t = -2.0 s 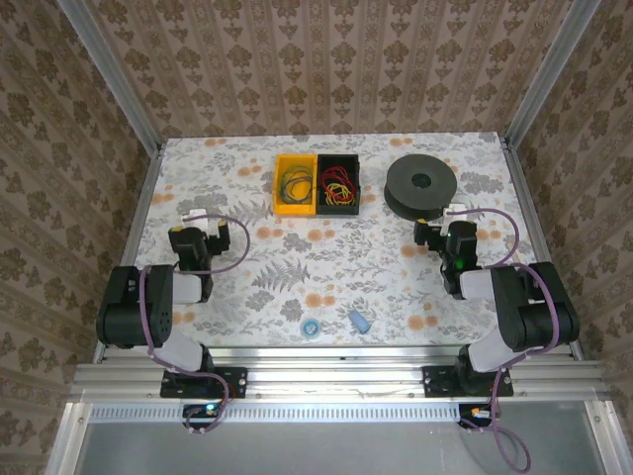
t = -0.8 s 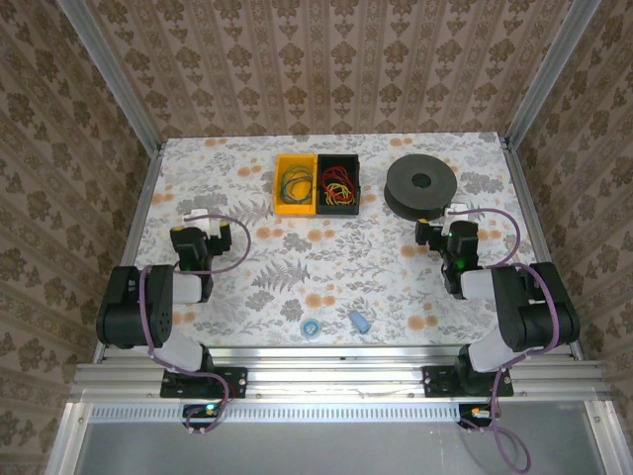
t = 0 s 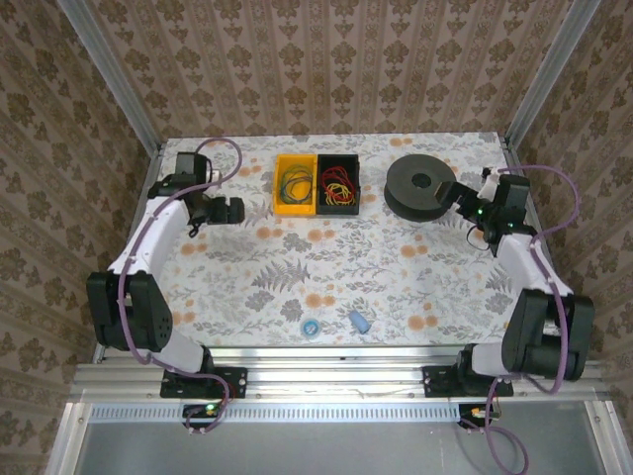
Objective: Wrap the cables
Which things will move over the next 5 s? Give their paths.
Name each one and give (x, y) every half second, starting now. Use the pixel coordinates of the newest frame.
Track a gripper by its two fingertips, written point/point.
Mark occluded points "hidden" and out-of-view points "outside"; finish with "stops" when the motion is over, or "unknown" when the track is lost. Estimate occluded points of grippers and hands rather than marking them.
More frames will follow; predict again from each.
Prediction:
dark grey spool: (420, 187) (420, 187) (420, 187) (419, 187) (421, 184) (397, 201) (366, 224) (353, 238) (339, 253) (329, 263) (333, 260)
robot's left gripper: (201, 216)/(236, 215) (203, 228)/(239, 228) (202, 229)/(239, 230) (202, 229)/(239, 229) (202, 231)/(239, 231) (204, 229)/(241, 229) (207, 230)/(242, 230) stops
robot's right gripper: (442, 188)/(468, 201) (445, 185)/(458, 202) (445, 182)/(451, 195) (444, 186)/(447, 193) (446, 184)/(446, 185) (457, 174)/(457, 175) (392, 211)/(392, 211) (355, 233)/(355, 233) (354, 247)/(355, 248) (361, 250)/(361, 250) (366, 245)/(370, 248)

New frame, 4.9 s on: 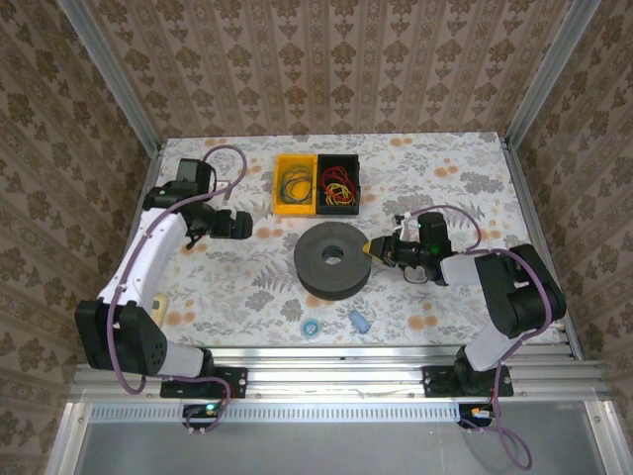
red cable: (337, 181) (337, 181) (337, 181) (337, 181) (336, 181) (335, 180) (335, 178) (335, 176) (336, 171) (335, 168) (330, 166)
robot's left gripper: (210, 229)/(245, 231) (211, 229)/(246, 231) (212, 228)/(248, 230) (207, 225)/(244, 229) (207, 227)/(243, 231) (207, 227)/(243, 231) (207, 227)/(244, 231) (207, 227)/(244, 231) (207, 227)/(244, 231) (210, 220)/(246, 224) (252, 167)/(280, 178)
robot's right gripper: (365, 248)/(367, 249) (369, 234)/(387, 244) (346, 181)/(373, 175) (332, 190)/(344, 184) (330, 196)/(339, 190) (332, 192)/(336, 189) (333, 188)/(333, 188) (336, 176)/(336, 176) (338, 171)/(338, 170) (337, 159)/(337, 159) (346, 163)/(346, 163)

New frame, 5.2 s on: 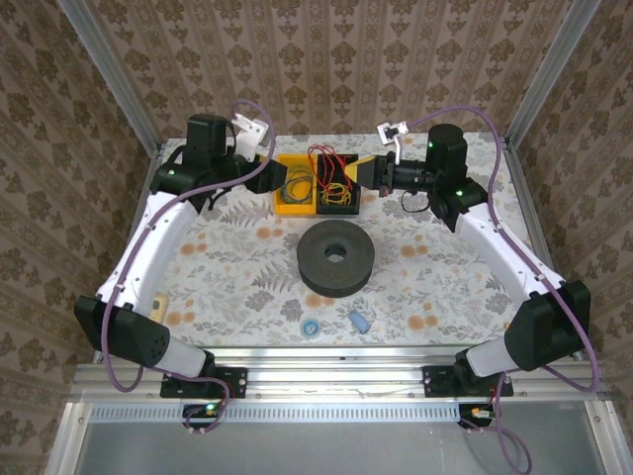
red cable: (328, 165) (323, 166) (320, 165) (317, 167) (314, 169) (313, 171) (313, 173) (316, 167) (316, 162) (318, 159) (320, 158)
robot's left gripper: (267, 162)/(286, 171) (289, 160)/(302, 169) (299, 162)/(310, 169) (301, 160)/(312, 166) (305, 161)/(308, 163) (303, 164)/(303, 164) (299, 163)/(300, 163) (298, 158)/(298, 158) (297, 153)/(297, 153) stops
robot's right gripper: (347, 169)/(347, 169) (344, 167)/(344, 166) (342, 167)/(342, 167) (339, 166)/(339, 166) (333, 170)/(333, 170) (336, 171)/(336, 170) (344, 172)/(344, 172) (351, 187)/(363, 179) (355, 193)/(369, 189) (341, 176)/(352, 172) (341, 169)/(341, 169)

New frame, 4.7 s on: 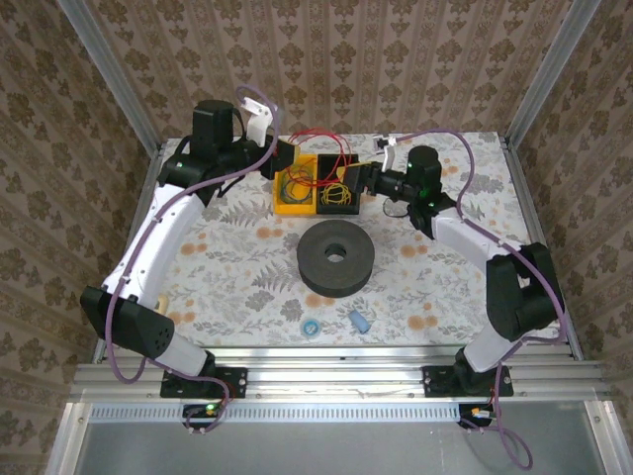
red cable: (318, 158) (321, 157) (331, 142) (313, 129) (305, 119) (297, 110) (292, 111) (291, 111) (288, 136) (290, 154) (301, 145)
robot's left gripper: (297, 150)/(298, 150) (292, 147)/(293, 148) (254, 134)/(255, 134) (175, 122)/(176, 122) (106, 91)/(108, 91) (68, 77)/(69, 77) (60, 72)/(62, 72) (68, 62)/(70, 61) (158, 53)/(159, 54) (173, 47)/(174, 47) (184, 49)/(185, 49)
robot's right gripper: (338, 170)/(347, 168) (351, 172)/(352, 172) (403, 169)/(403, 169) (439, 166)/(439, 166) (458, 163)/(459, 163) (482, 168)/(483, 168) (490, 176)/(491, 176) (473, 170)/(474, 170) (427, 159)/(433, 162) (412, 170)/(433, 178) (411, 185)/(438, 195)

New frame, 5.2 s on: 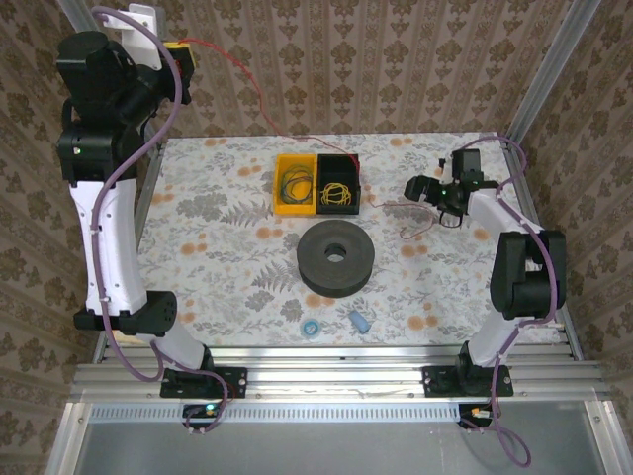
red cable: (308, 140) (306, 145) (310, 138) (311, 139) (311, 137) (311, 137) (311, 137) (311, 137) (311, 137) (295, 127) (272, 113)
robot's left gripper: (186, 49)/(187, 49) (191, 49)/(192, 50) (192, 50)/(193, 50) (194, 50)/(195, 50) (194, 50)/(195, 50) (191, 50)/(192, 50) (191, 52)/(193, 52) (191, 52)/(193, 52) (193, 51)/(194, 52) (169, 51)/(170, 51) (63, 55)/(65, 55)
robot's right gripper: (410, 191)/(439, 201) (411, 212)/(438, 225) (398, 225)/(414, 237) (400, 225)/(408, 234) (407, 228)/(407, 229) (419, 222)/(420, 222) (410, 224)/(419, 236) (404, 217)/(412, 228) (407, 216)/(411, 221) (420, 212)/(421, 213) (445, 177)/(446, 177)

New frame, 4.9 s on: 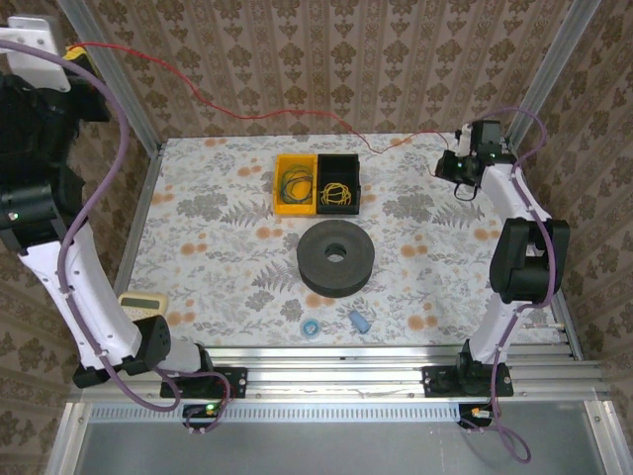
red cable: (274, 114) (265, 109) (256, 104) (247, 100) (254, 111) (290, 156) (328, 156) (356, 163) (361, 167) (355, 153) (352, 145)
robot's left gripper: (77, 53)/(79, 53) (50, 58)/(52, 58) (35, 56)/(37, 56) (17, 58)/(19, 58) (24, 56)/(25, 56) (153, 62)/(154, 63) (230, 80)/(232, 80) (238, 82)/(239, 82) (233, 90)/(234, 90) (224, 93)/(225, 94) (245, 102)/(246, 102)
robot's right gripper: (440, 169)/(441, 169) (473, 183)/(474, 183) (486, 159)/(487, 159) (489, 154)/(489, 154) (472, 159)/(473, 159) (457, 172)/(459, 172) (448, 173)/(469, 169) (377, 159)/(407, 136) (290, 144)/(312, 114) (292, 110)/(293, 109) (273, 104)/(274, 103)

